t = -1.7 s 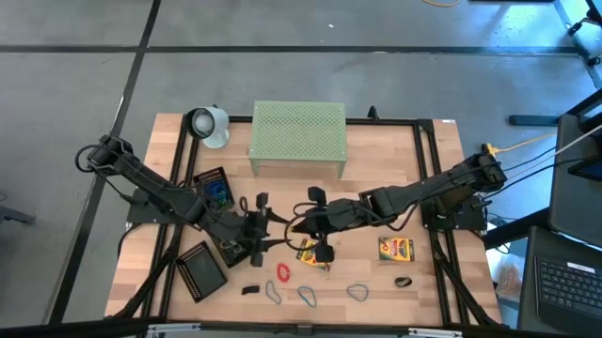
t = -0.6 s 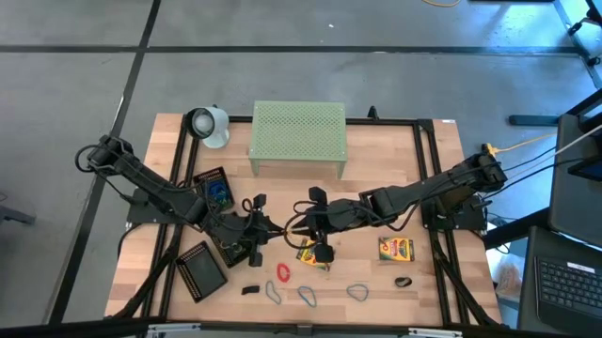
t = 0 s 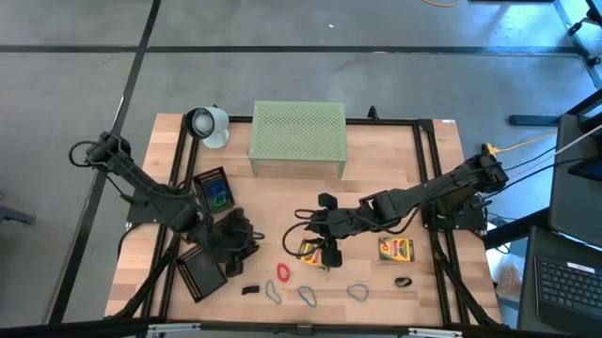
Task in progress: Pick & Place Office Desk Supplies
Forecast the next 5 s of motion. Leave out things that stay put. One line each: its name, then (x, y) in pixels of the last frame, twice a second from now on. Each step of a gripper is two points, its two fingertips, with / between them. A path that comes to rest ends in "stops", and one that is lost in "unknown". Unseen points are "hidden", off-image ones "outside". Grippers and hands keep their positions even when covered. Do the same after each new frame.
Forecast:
robot's left gripper: (260, 247)/(260, 248) (238, 251)/(238, 252) (222, 226)/(222, 226) (221, 231)/(222, 235) (227, 229)/(229, 234) (248, 242)/(249, 247) (251, 244)/(251, 249) (252, 243)/(253, 249) (253, 240)/(254, 246) (262, 225)/(264, 232) (274, 240)/(274, 256)
robot's right gripper: (306, 242)/(305, 230) (305, 242)/(305, 231) (305, 242)/(305, 231) (306, 242)/(305, 231) (312, 235)/(312, 225) (309, 229)/(310, 217) (311, 234)/(310, 218) (311, 231)/(311, 227) (303, 224)/(303, 224) (277, 228)/(277, 228) (280, 252)/(280, 252)

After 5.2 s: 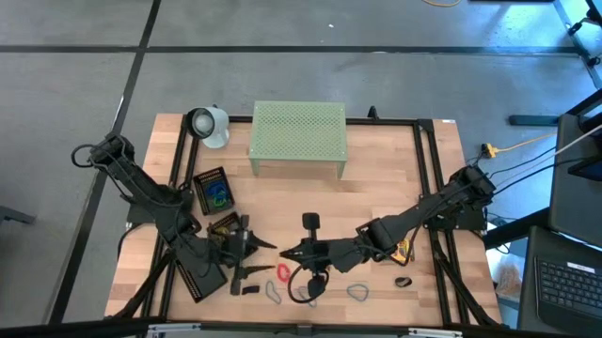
robot's left gripper: (277, 249)/(276, 266) (284, 251)/(284, 262) (283, 257)/(283, 259) (283, 260)/(283, 260) (272, 248)/(272, 248) (238, 235)/(238, 235) (234, 236)/(236, 241) stops
robot's right gripper: (280, 254)/(280, 254) (280, 254)/(280, 253) (281, 254)/(281, 254) (283, 259)/(282, 247) (305, 254)/(305, 236) (306, 251)/(307, 235) (309, 253)/(310, 238) (325, 257)/(328, 243) (344, 299)/(345, 285) (349, 303)/(350, 290) (352, 299)/(352, 289)

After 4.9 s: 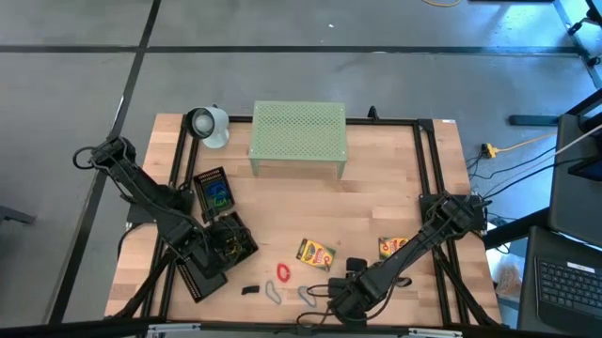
robot's left gripper: (237, 234)/(240, 241) (237, 233)/(240, 240) (251, 235)/(252, 243) (275, 244)/(274, 256) (287, 260)/(282, 275) (291, 261)/(289, 270) (289, 269)/(289, 269) (287, 267)/(287, 267) (250, 245)/(250, 245) (229, 230)/(230, 232) (229, 229)/(231, 235)
robot's right gripper: (351, 301)/(352, 288) (351, 291)/(351, 290) (338, 268)/(338, 268) (298, 260)/(298, 260) (285, 270)/(285, 270) (285, 270)/(285, 270) (285, 271)/(284, 270) (303, 267)/(301, 255) (317, 266)/(316, 253) (317, 265)/(316, 253) (329, 263)/(329, 251)

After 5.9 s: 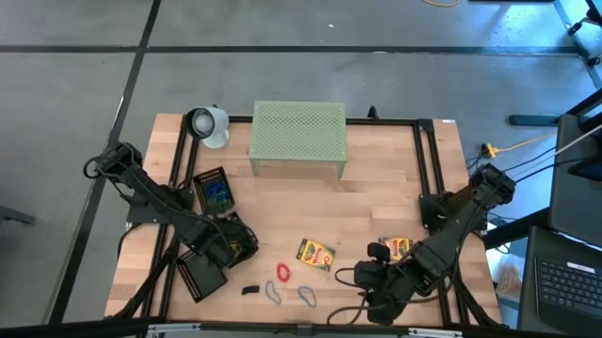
robot's left gripper: (228, 230)/(228, 237) (256, 243)/(257, 250) (266, 244)/(267, 251) (266, 245)/(267, 251) (266, 244)/(267, 251) (266, 244)/(268, 251) (275, 233)/(277, 240) (290, 263)/(287, 274) (295, 260)/(291, 276) (294, 257)/(293, 266) (291, 266)/(291, 266)
robot's right gripper: (359, 293)/(359, 281) (363, 281)/(366, 270) (396, 288)/(400, 278) (408, 282)/(410, 273) (407, 280)/(408, 271) (394, 277)/(394, 276) (330, 258)/(330, 257) (301, 264)/(301, 263) (294, 266)/(294, 265) (291, 265)/(291, 264) (290, 265)/(290, 261)

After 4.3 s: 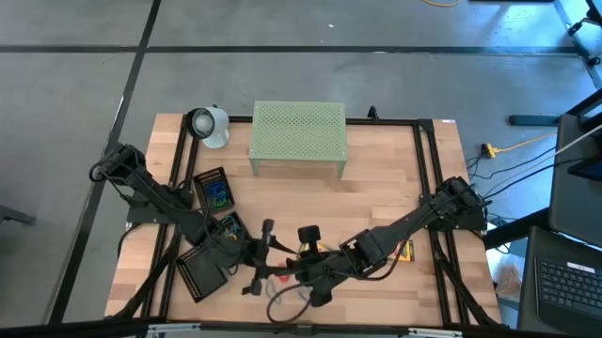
robot's left gripper: (297, 255)/(295, 268) (292, 265)/(291, 266) (289, 258)/(289, 259) (245, 241)/(245, 241) (234, 237)/(235, 241) (236, 233)/(237, 239) (233, 238)/(234, 244) (242, 237)/(244, 242) (239, 236)/(242, 243) (252, 224)/(257, 238) (287, 239)/(289, 255)
robot's right gripper: (291, 265)/(291, 265) (291, 265)/(291, 264) (292, 269)/(291, 257) (304, 275)/(303, 258) stops

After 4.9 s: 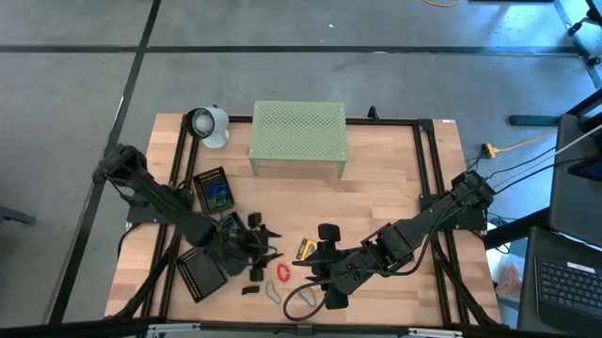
robot's left gripper: (282, 237)/(283, 254) (293, 248)/(294, 264) (259, 300)/(252, 313) (253, 284)/(248, 298) (254, 282)/(248, 296) (258, 289)/(257, 290) (251, 282)/(251, 284) (253, 292)/(250, 303) (254, 295)/(252, 301) (248, 283)/(248, 284) (229, 235)/(229, 235)

